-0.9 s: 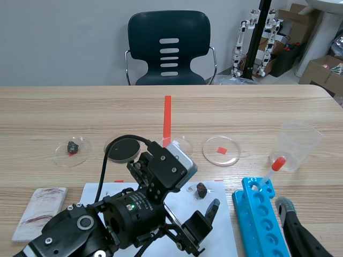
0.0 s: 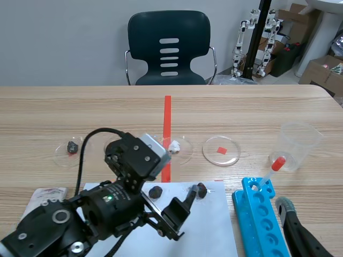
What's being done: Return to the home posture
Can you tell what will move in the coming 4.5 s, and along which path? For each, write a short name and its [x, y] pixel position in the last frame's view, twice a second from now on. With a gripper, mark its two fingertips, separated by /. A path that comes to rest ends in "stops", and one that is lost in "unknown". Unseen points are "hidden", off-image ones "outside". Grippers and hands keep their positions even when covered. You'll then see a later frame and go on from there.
robot's left gripper: [162, 160]/[192, 185] [105, 152]/[140, 181] [71, 163]/[109, 201] [65, 168]/[106, 209] [63, 166]/[108, 200] stops

